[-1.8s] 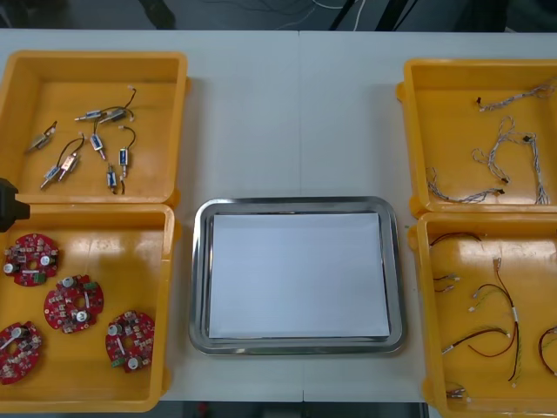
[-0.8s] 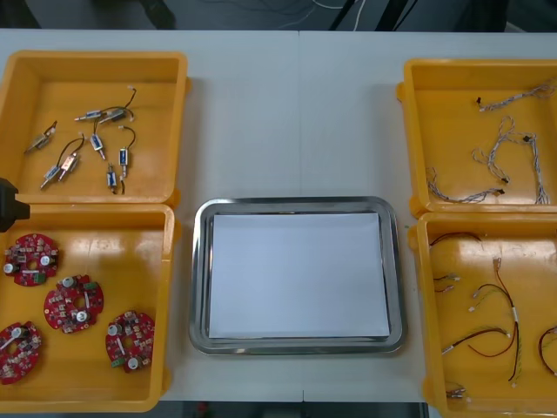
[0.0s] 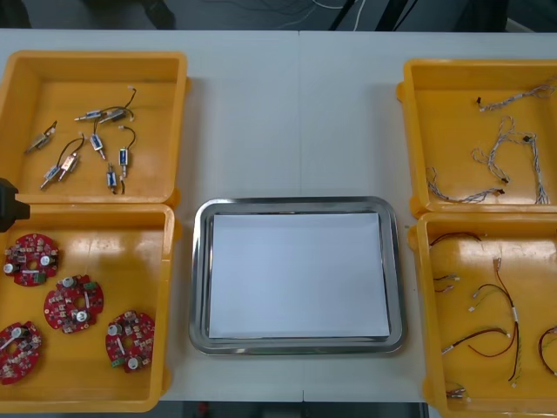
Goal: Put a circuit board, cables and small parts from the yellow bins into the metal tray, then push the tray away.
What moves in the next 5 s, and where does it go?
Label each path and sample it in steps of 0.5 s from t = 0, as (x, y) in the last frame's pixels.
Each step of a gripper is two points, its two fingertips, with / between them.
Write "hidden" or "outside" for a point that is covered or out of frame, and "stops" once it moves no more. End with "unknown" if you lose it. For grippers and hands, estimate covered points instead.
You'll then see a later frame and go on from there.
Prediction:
robot's left gripper: (24, 214)/outside (24, 214)/outside (24, 214)/outside (24, 214)/outside (24, 214)/outside (30, 230)/outside (44, 236)/(10, 237) (43, 245)/(11, 240) (20, 266)/outside (43, 264)/(24, 240) (78, 274)/(67, 246)
robot's right gripper: outside outside outside outside outside outside outside (546, 276)/outside (514, 285)/(544, 289) (513, 291)/(543, 293) (508, 296)/(537, 297)

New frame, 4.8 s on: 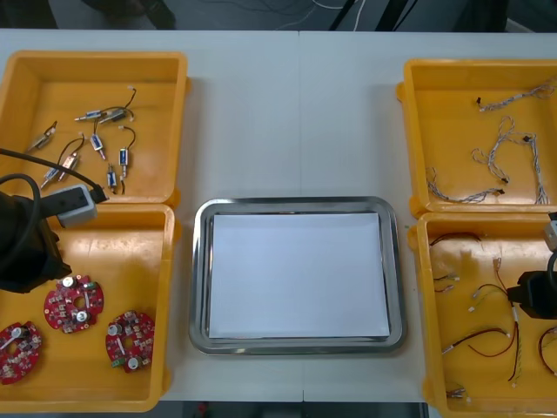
round red circuit board: (74, 304) (74, 304) (74, 304) (74, 304) (74, 304) (74, 304) (74, 304) (73, 303) (74, 303) (72, 301) (45, 284)
red, black and yellow cable: (504, 319) (504, 319) (504, 319) (504, 319) (504, 319) (503, 319) (506, 318) (521, 316) (537, 311) (553, 294) (555, 272)
robot's left gripper: (66, 271)/(55, 243) (81, 281)/(71, 253) (88, 282)/(78, 256) (92, 299)/(88, 271) (94, 300)/(90, 273) (93, 299)/(89, 272) (91, 299)/(87, 271) (91, 293)/(88, 276) (90, 286)/(89, 283) (93, 285)/(93, 282) (63, 266)/(63, 263)
robot's right gripper: (509, 295)/(538, 296) (505, 302)/(534, 302) (500, 305)/(529, 304) (497, 308)/(526, 306) (493, 314)/(521, 313) (489, 307)/(516, 307) (493, 307)/(513, 307) (511, 310)/(511, 310) (547, 298)/(547, 298) outside outside

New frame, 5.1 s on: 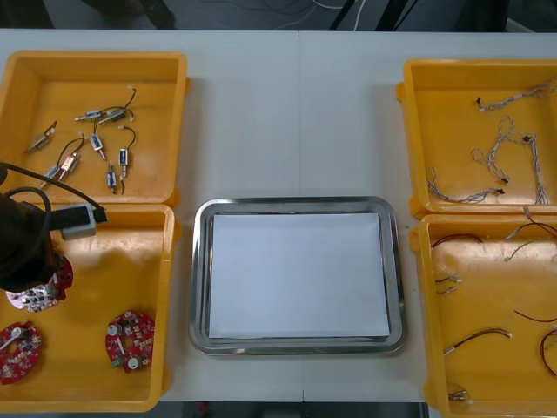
round red circuit board: (39, 280) (18, 279) (58, 275) (130, 278) (187, 278) (217, 286) (231, 296) (238, 301) (242, 302) stops
red, black and yellow cable: (555, 268) (542, 263) (502, 265) (496, 271) (472, 272) (467, 272) (464, 275) (460, 276) (457, 280) (448, 284) (429, 287)
robot's left gripper: (56, 262)/(56, 260) (26, 258)/(25, 255) (68, 253)/(67, 250) (133, 255)/(131, 253) (197, 255)/(195, 253) (223, 264)/(220, 262) (238, 276)/(236, 274) (243, 282)/(241, 280) (247, 284)/(245, 282) (256, 293)/(236, 274) (254, 289)/(232, 271)
robot's right gripper: outside (539, 239)/(540, 238) (492, 244)/(493, 244) (484, 251)/(485, 250) (452, 249)/(453, 248) (450, 250)/(450, 249) (447, 253)/(448, 252) (442, 252)/(442, 251) (440, 255)/(441, 254) (437, 260)/(437, 260) (426, 262)/(426, 261)

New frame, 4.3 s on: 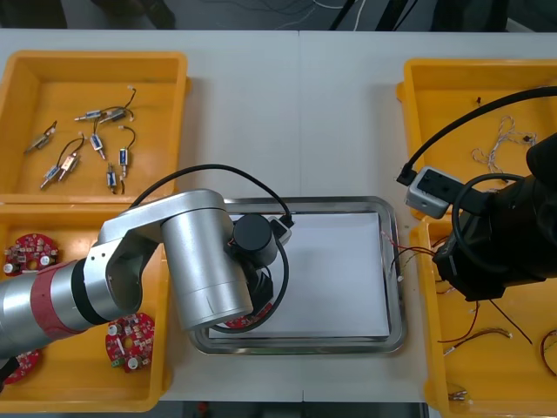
red, black and yellow cable: (456, 283) (437, 286) (418, 289) (402, 292) (385, 291) (365, 286) (357, 297) (350, 308) (347, 319) stops
robot's left gripper: (250, 287)/(241, 279) (256, 293)/(234, 274) (241, 269)/(215, 252) (198, 216)/(168, 205) (137, 179)/(105, 175) (95, 158)/(64, 155) (51, 159)/(20, 153) (26, 174)/(0, 161) (20, 178)/outside (30, 177)/(11, 159) (32, 171)/(12, 155)
robot's right gripper: (437, 260)/(438, 259) (435, 261)/(435, 260) (403, 264)/(403, 263) (375, 275)/(375, 274) (368, 270)/(368, 270) (351, 269)/(351, 269) (334, 285)/(334, 284) (334, 294)/(334, 293) (334, 308)/(334, 307) (335, 302)/(336, 293) (342, 316)/(346, 286)

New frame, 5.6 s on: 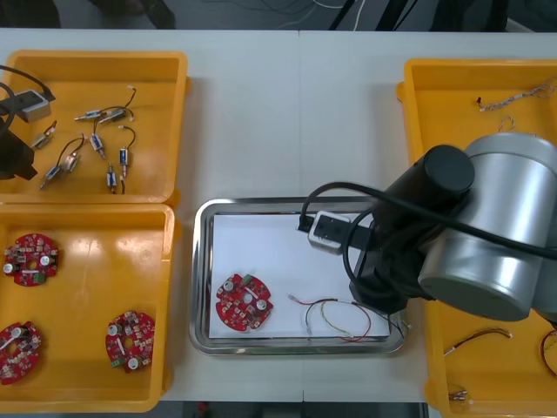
small blue solenoid with black lead: (56, 168) (56, 168) (56, 168) (56, 168) (56, 168) (56, 168) (56, 168) (54, 163) (49, 151) (45, 138) (56, 107)
robot's left gripper: (34, 177)/(14, 161) (42, 175)/(23, 159) (46, 179)/(27, 163) (54, 184)/(36, 169) (58, 186)/(39, 170) (58, 187)/(44, 174) (54, 183)/(48, 178) (55, 182)/(50, 177) (52, 174)/(47, 169) (37, 160)/(32, 155) (49, 129)/(40, 125)
robot's right gripper: (360, 284)/(370, 254) (372, 211)/(392, 185) (427, 161)/(454, 146) (431, 163)/(458, 150) (438, 160)/(467, 150) (459, 158)/(489, 155) (476, 142)/(506, 144) (486, 144)/(516, 150) (488, 136)/(517, 144) (491, 130)/(519, 139) (492, 133)/(518, 142)

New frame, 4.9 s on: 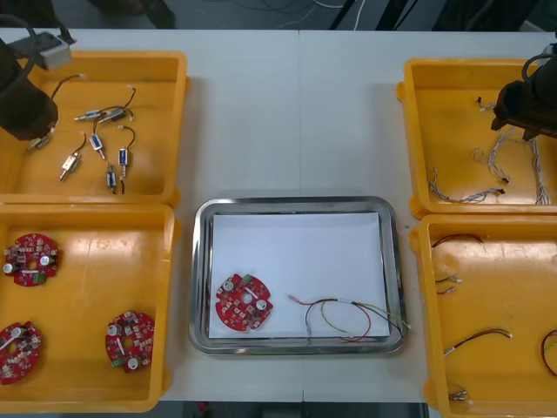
small blue solenoid with black lead: (48, 108) (88, 102) (138, 111) hidden hidden hidden hidden hidden hidden hidden hidden
twisted grey-white cable: (497, 149) (497, 149) (497, 149) (497, 149) (497, 149) (500, 147) (509, 132) (523, 111) (496, 103) (453, 119) (403, 148)
robot's left gripper: (44, 134)/(36, 130) (83, 127)/(75, 122) (143, 143)/(134, 142) (194, 188)/(185, 186) (214, 230)/(205, 228) (228, 247)/(220, 245) (234, 253)/(226, 251) (241, 255)/(214, 248) (241, 253)/(214, 246) (229, 234)/(200, 229) (219, 192)/(188, 191)
robot's right gripper: (493, 131)/(520, 140) (490, 134)/(516, 143) (487, 144)/(512, 155) (486, 146)/(509, 158) (481, 146)/(503, 158) (492, 150)/(493, 150) (503, 132)/(504, 132) (521, 110)/(522, 110) (497, 92)/(497, 92) (441, 119)/(442, 119) (392, 162)/(392, 162)

